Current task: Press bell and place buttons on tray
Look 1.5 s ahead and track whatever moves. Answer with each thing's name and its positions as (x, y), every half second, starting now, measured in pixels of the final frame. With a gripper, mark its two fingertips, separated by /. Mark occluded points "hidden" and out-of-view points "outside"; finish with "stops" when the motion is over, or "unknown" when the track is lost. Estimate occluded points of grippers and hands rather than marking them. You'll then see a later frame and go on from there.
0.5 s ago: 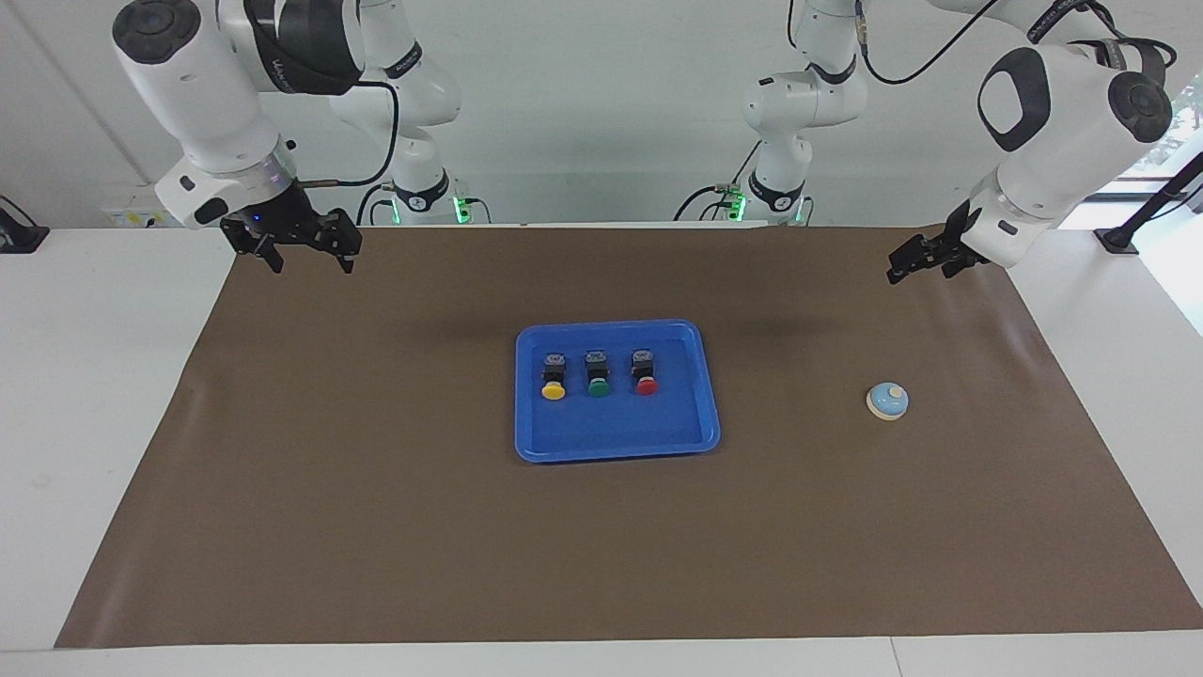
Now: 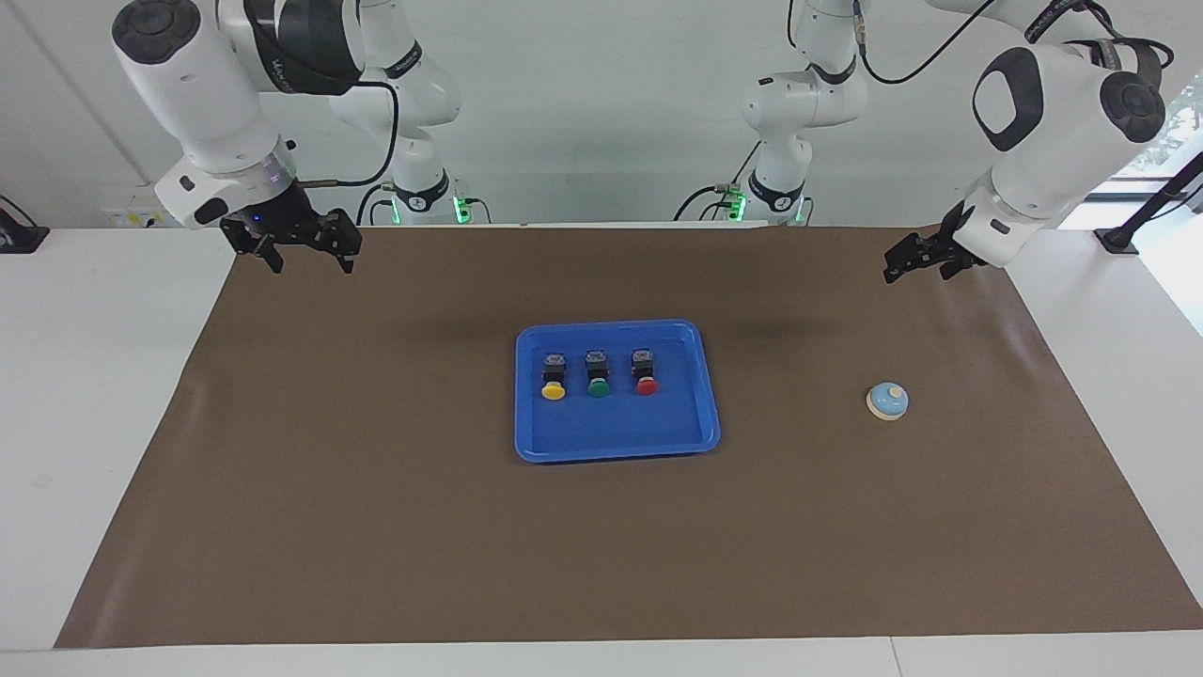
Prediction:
robot's left gripper: (896, 276)/(948, 271) (913, 277)/(967, 271) stops

